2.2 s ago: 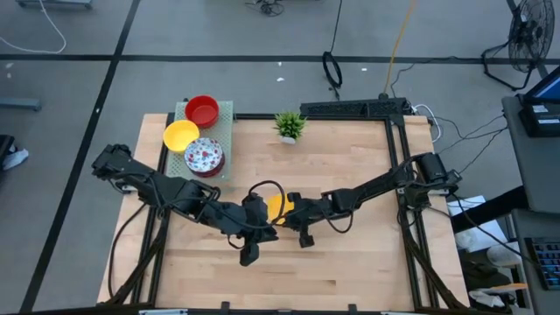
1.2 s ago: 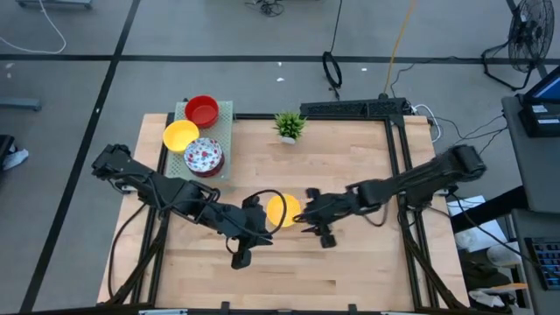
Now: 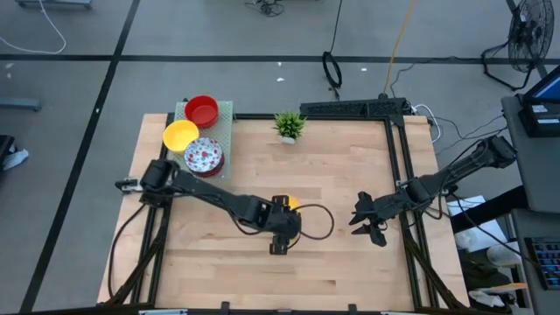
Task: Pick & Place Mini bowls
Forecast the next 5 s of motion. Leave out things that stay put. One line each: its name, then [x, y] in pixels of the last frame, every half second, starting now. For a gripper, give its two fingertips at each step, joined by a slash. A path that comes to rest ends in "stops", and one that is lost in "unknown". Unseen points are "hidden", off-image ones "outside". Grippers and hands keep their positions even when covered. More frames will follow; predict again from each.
yellow mini bowl: [283, 210] [282, 208] [283, 204] [271, 180] [228, 133] [181, 110] [168, 118] [167, 127] [173, 131] [178, 135] [180, 136]
robot's left gripper: [292, 218]/[292, 234] [286, 213]/[288, 225] [286, 222]/[286, 223] [288, 204]/[288, 204] [243, 139]/[243, 139] [198, 114]/[199, 114] [184, 117]/[184, 117] [185, 128]/[185, 129] [192, 129]/[192, 129] [193, 132]/[194, 132] [190, 134]/[196, 135]
robot's right gripper: [352, 233]/[350, 225] [350, 233]/[348, 226] [349, 232]/[347, 224] [348, 220]/[346, 211] stops

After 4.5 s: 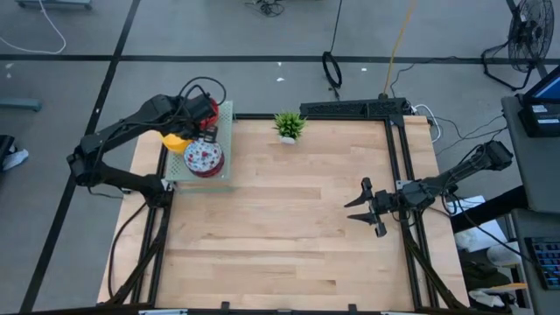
robot's left gripper: [193, 132]/[194, 132] [190, 134]/[196, 135] [194, 117]/[201, 118] [198, 110]/[205, 114] [202, 136]/[208, 140] [248, 170]/[250, 177] [246, 206]/[244, 216] [242, 216]/[241, 224] [235, 218]/[233, 226] stops

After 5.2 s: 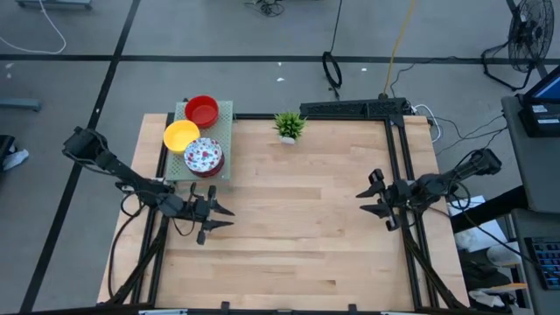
robot's left gripper: [235, 217]/[233, 225] [232, 213]/[230, 221] [223, 194]/[222, 202] [212, 193]/[208, 201] [206, 181]/[202, 189] [206, 183]/[204, 191] stops
robot's right gripper: [359, 208]/[356, 199] [361, 206]/[358, 198] [364, 205]/[361, 196] [368, 202]/[364, 193] stops

